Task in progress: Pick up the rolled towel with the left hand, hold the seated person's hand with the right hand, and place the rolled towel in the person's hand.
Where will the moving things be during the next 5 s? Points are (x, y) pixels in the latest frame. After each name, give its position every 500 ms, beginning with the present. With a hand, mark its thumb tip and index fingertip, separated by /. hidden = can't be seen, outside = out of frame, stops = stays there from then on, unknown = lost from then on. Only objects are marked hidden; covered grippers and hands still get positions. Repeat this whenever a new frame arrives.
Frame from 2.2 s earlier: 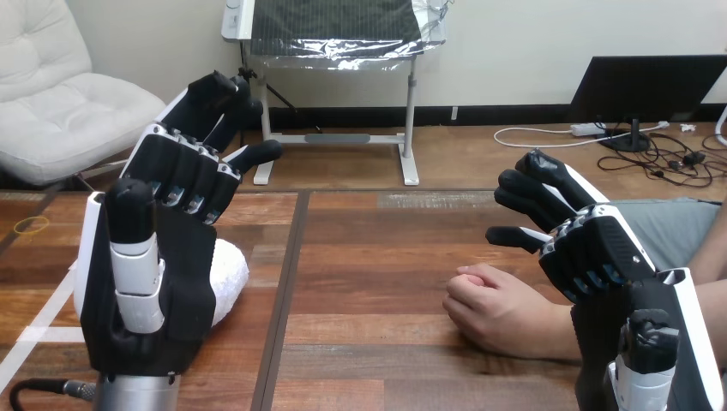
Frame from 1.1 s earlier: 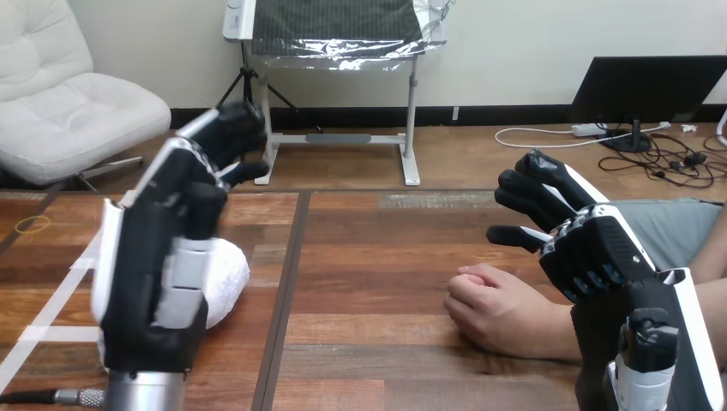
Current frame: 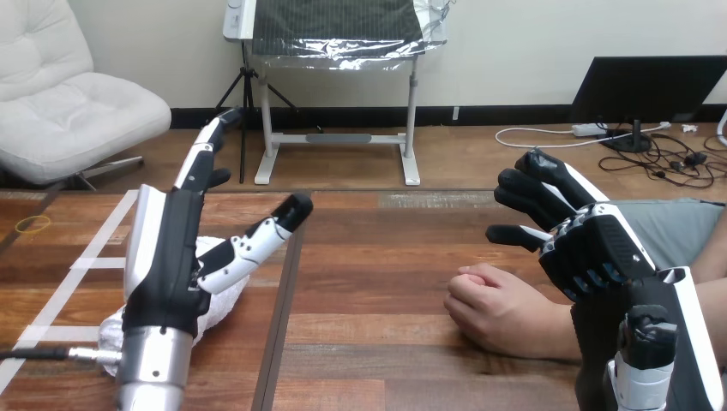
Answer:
left robot hand: (306, 199)/(240, 112) (308, 216)/(223, 124) (303, 232)/(214, 139) (292, 243)/(207, 152) (279, 254)/(200, 168) (266, 265)/(193, 183) (258, 273)/(183, 193) (253, 277)/(176, 201) (250, 280)/(173, 206) (248, 280)/(171, 211) (248, 283)/(170, 224)
right robot hand: (651, 313)/(527, 156) (651, 313)/(527, 156) (651, 313)/(527, 156) (651, 313)/(527, 156) (651, 313)/(527, 156) (651, 313)/(527, 156) (652, 315)/(527, 156) (654, 318)/(526, 156) (657, 322)/(525, 156) (659, 324)/(524, 156) (663, 325)/(525, 153)

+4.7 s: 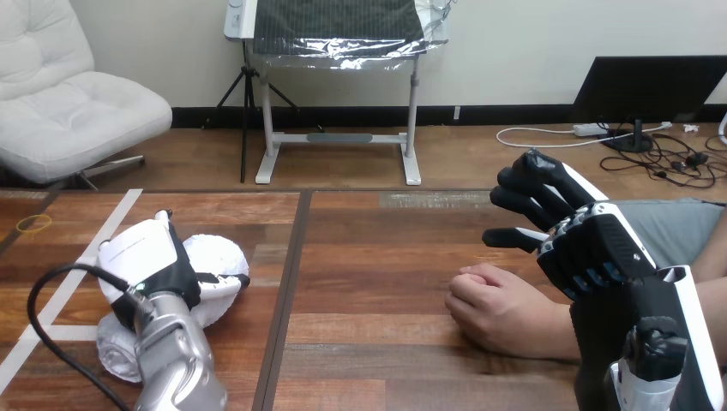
rolled white towel: (174, 304) (174, 304) (180, 309) (186, 315) (194, 319) (212, 322) (240, 326) (271, 317) (289, 274) (257, 198) (245, 167)
left robot hand: (248, 279)/(170, 213) (248, 286)/(169, 230) (252, 297)/(171, 240) (257, 308)/(172, 249) (261, 318)/(180, 254) (275, 322)/(198, 255) (299, 319)/(225, 254) (332, 297)/(261, 241) (350, 249)/(276, 193) (324, 172)/(233, 108) (314, 141)/(215, 73)
right robot hand: (660, 325)/(524, 156) (665, 325)/(526, 151) (664, 325)/(526, 151) (663, 325)/(526, 151) (663, 323)/(526, 150) (663, 321)/(527, 151) (661, 318)/(527, 154) (652, 314)/(530, 154) (602, 307)/(515, 182) (544, 302)/(506, 186) (518, 297)/(515, 185)

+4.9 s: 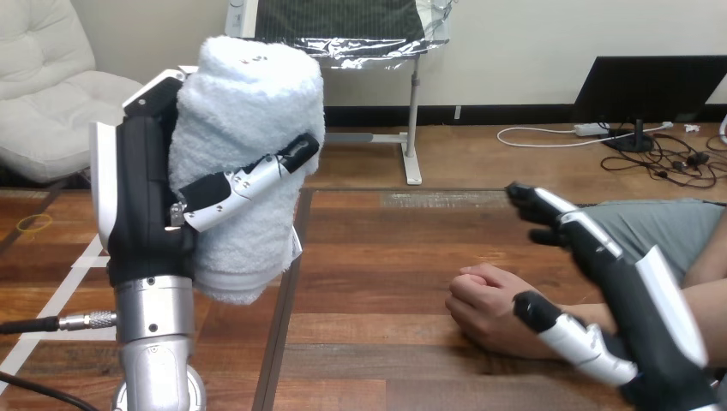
rolled white towel: (245, 167) (245, 169) (245, 170) (246, 172) (247, 175) (248, 178) stops
left robot hand: (315, 141)/(216, 73) (314, 142)/(213, 74) (314, 143)/(213, 76) (315, 146)/(215, 79) (316, 149)/(217, 83) (316, 151)/(218, 86) stops
right robot hand: (517, 299)/(509, 187) (525, 291)/(537, 178) (527, 291)/(549, 174) (530, 301)/(550, 181) (536, 318)/(551, 198) (542, 336)/(551, 221) (548, 354)/(551, 243) (551, 362)/(547, 254) (554, 366)/(544, 263) (559, 371)/(542, 272) (565, 374)/(543, 281)

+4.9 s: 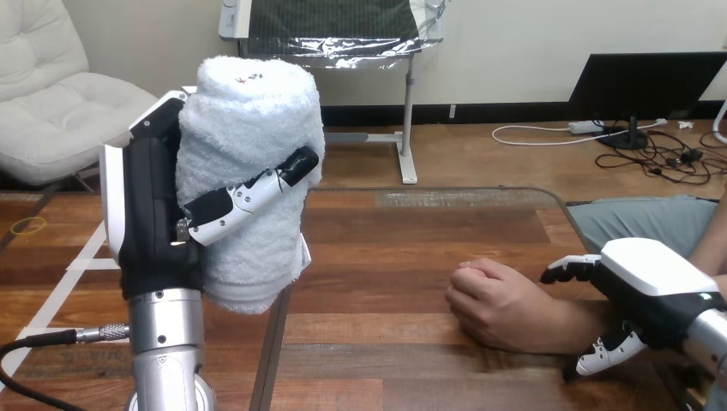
rolled white towel: (249, 182) (248, 182) (248, 182) (248, 182) (248, 182) (248, 182) (248, 181) (248, 181) (249, 188) (255, 201) (267, 209)
left robot hand: (315, 153)/(217, 91) (314, 153)/(216, 90) (314, 153)/(216, 90) (314, 153)/(216, 90) (314, 153)/(216, 90) (314, 152)/(215, 89) (314, 152)/(215, 89) (314, 152)/(215, 89) (314, 160)/(218, 97) (316, 171)/(227, 114) (324, 178)/(243, 126)
right robot hand: (565, 375)/(542, 279) (567, 372)/(549, 286) (569, 368)/(556, 292) (570, 367)/(561, 295) (571, 366)/(566, 299) (575, 365)/(571, 301) (577, 365)/(577, 303) (579, 367)/(582, 304) (581, 365)/(586, 303) (583, 357)/(589, 296) (578, 338)/(588, 275)
person's left hand: (461, 265)/(467, 283) (463, 263)/(468, 282) (465, 262)/(470, 281) (466, 262)/(471, 280) (467, 262)/(471, 280) (467, 262)/(471, 280) (469, 263)/(472, 281) (471, 264)/(473, 282) (472, 265)/(474, 283) (470, 258)/(466, 278) (463, 239)/(443, 262)

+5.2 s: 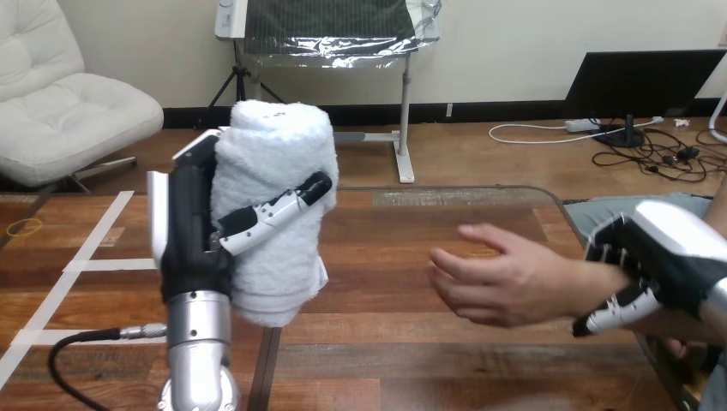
rolled white towel: (274, 211) (290, 205) (304, 205) (314, 207) (327, 212) (346, 216) (366, 218) (367, 221) (362, 221) (362, 219) (367, 217)
left robot hand: (328, 179)/(250, 129) (343, 175)/(270, 126) (354, 174)/(286, 128) (362, 174)/(298, 132) (372, 176)/(311, 140) (388, 176)/(329, 149) (407, 178)/(348, 155) stops
right robot hand: (574, 329)/(586, 265) (563, 308)/(576, 241) (553, 300)/(566, 229) (546, 297)/(558, 228) (538, 294)/(549, 225) (528, 294)/(539, 224) (520, 291)/(531, 223) (516, 289)/(526, 221) (513, 288)/(524, 220) stops
person's left hand: (459, 229)/(432, 253) (445, 203)/(411, 236) (431, 201)/(395, 243) (420, 210)/(384, 249) (412, 215)/(371, 248) (404, 223)/(358, 250) (403, 227)/(350, 254) (404, 228)/(348, 253) (400, 228)/(343, 253) (400, 227)/(344, 252) (404, 225)/(349, 250)

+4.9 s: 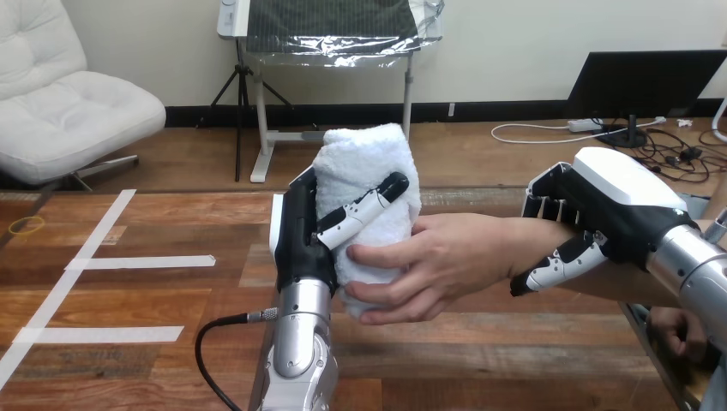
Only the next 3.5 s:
rolled white towel: (367, 218) (369, 213) (373, 201) (378, 178) (395, 156) (396, 162) (402, 167) (403, 168)
left robot hand: (406, 178)/(346, 159) (406, 173)/(348, 157) (401, 157)/(350, 144) (387, 123)/(355, 117) (353, 84)/(367, 82) (321, 70)/(375, 59) (278, 89)/(340, 66) (253, 109)/(319, 86)
right robot hand: (511, 287)/(524, 220) (509, 284)/(522, 219) (503, 276)/(516, 215) (493, 263)/(504, 206) (493, 250)/(502, 202) (499, 248)/(506, 203) (515, 223)/(523, 165) (535, 194)/(537, 126)
person's left hand: (403, 226)/(348, 251) (407, 220)/(353, 247) (412, 208)/(360, 236) (421, 187)/(368, 217) (433, 172)/(376, 204) (438, 176)/(381, 213) (445, 179)/(389, 215) (447, 179)/(392, 217)

